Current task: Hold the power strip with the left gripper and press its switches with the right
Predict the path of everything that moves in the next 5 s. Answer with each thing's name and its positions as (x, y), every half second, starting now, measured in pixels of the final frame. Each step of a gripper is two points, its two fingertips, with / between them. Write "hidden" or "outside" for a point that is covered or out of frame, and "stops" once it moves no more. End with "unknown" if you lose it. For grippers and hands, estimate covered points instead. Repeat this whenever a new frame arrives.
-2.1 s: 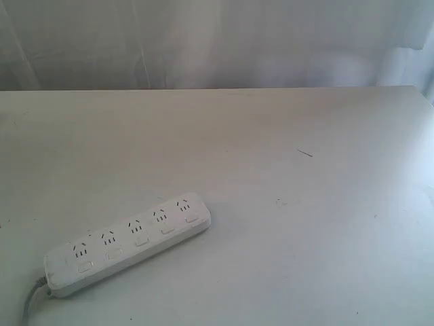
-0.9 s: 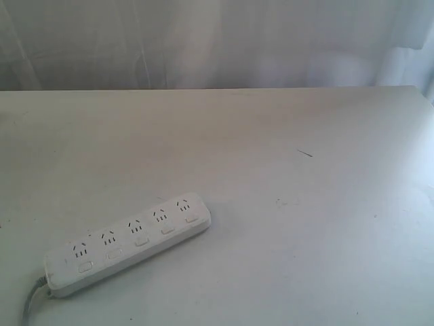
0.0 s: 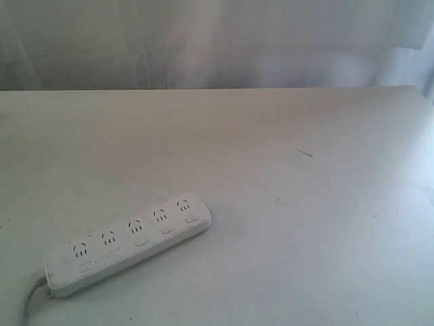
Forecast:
robot's left gripper: outside outside outside (12, 162)/(38, 247) (67, 160)/(90, 244) (87, 184)/(111, 266) (108, 162)/(129, 237) (119, 164)/(144, 227) (117, 171)/(140, 232) (95, 177)/(123, 232) (99, 190)/(122, 248)

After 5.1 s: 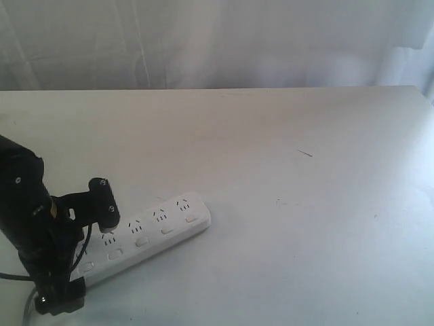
white power strip: (128, 244) (132, 248) (150, 237) (169, 221) (191, 218) (208, 231) (216, 241) (216, 251) (214, 257) stops
robot's left gripper: (100, 189)/(124, 246) (104, 206)/(125, 250) (103, 195)/(118, 242) (143, 146)/(150, 197) (160, 136)/(164, 188) (183, 155)/(188, 204) (188, 172)/(191, 221) (185, 180)/(186, 229) (181, 192)/(181, 242) stops

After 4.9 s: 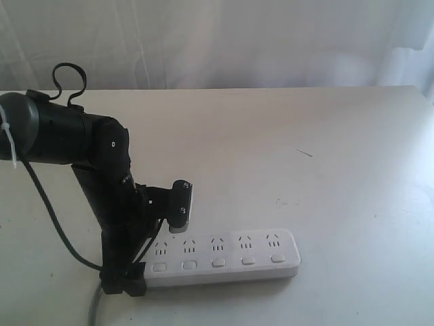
white power strip: (213, 259) (213, 259) (213, 259) (213, 259) (208, 251) stops
robot's left gripper: (181, 192)/(181, 242) (181, 192)/(180, 242) (182, 192)/(180, 242) (182, 192)/(180, 242) (175, 184)/(178, 232) stops
robot's right gripper: outside (422, 49)/(422, 49) (317, 114)/(317, 114) (208, 212)/(208, 212) (218, 215)/(218, 215) (221, 242)/(221, 242) (212, 251)/(212, 251) (213, 252)/(213, 252) (207, 249)/(207, 249) (214, 259)/(214, 259) (214, 263)/(214, 263)

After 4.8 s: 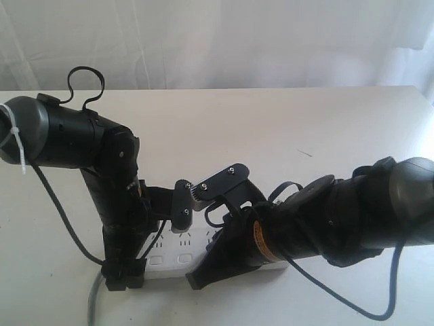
robot's right gripper: (214, 265)/(215, 265) (212, 244)/(212, 244) (218, 212)/(218, 212) (235, 220)/(235, 220) (240, 252)/(240, 252) (236, 245)/(236, 245) (232, 257)/(232, 257) (241, 249)/(241, 249) (245, 252)/(245, 252) (244, 250)/(244, 250) (241, 248)/(241, 248)

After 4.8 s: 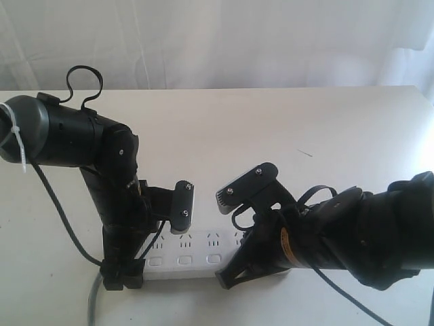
robot's right gripper: (242, 250)/(242, 250) (233, 237)/(234, 237) (241, 247)/(241, 247) (242, 255)/(243, 255) (242, 260)/(242, 260) (248, 225)/(249, 225) (269, 248)/(269, 248) (273, 256)/(273, 256) (274, 251)/(274, 251) (272, 252)/(272, 252) (272, 256)/(272, 256)

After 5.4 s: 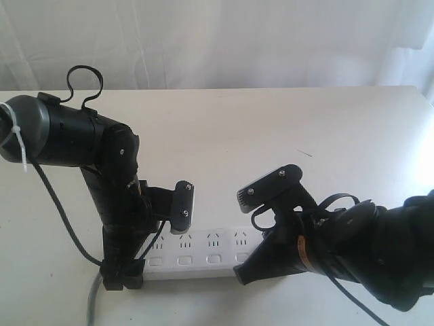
robot's left gripper: (179, 188)/(178, 237) (179, 188)/(178, 237) (179, 188)/(178, 236) (179, 187)/(178, 236) (179, 185)/(180, 236) (179, 139)/(184, 193) (143, 72)/(157, 123) (92, 19)/(114, 84) outside outside outside
robot's right gripper: (270, 253)/(270, 253) (267, 254)/(267, 254) (262, 261)/(262, 261) (295, 163)/(295, 163) (353, 86)/(354, 86) (409, 51)/(409, 51) outside outside outside outside outside

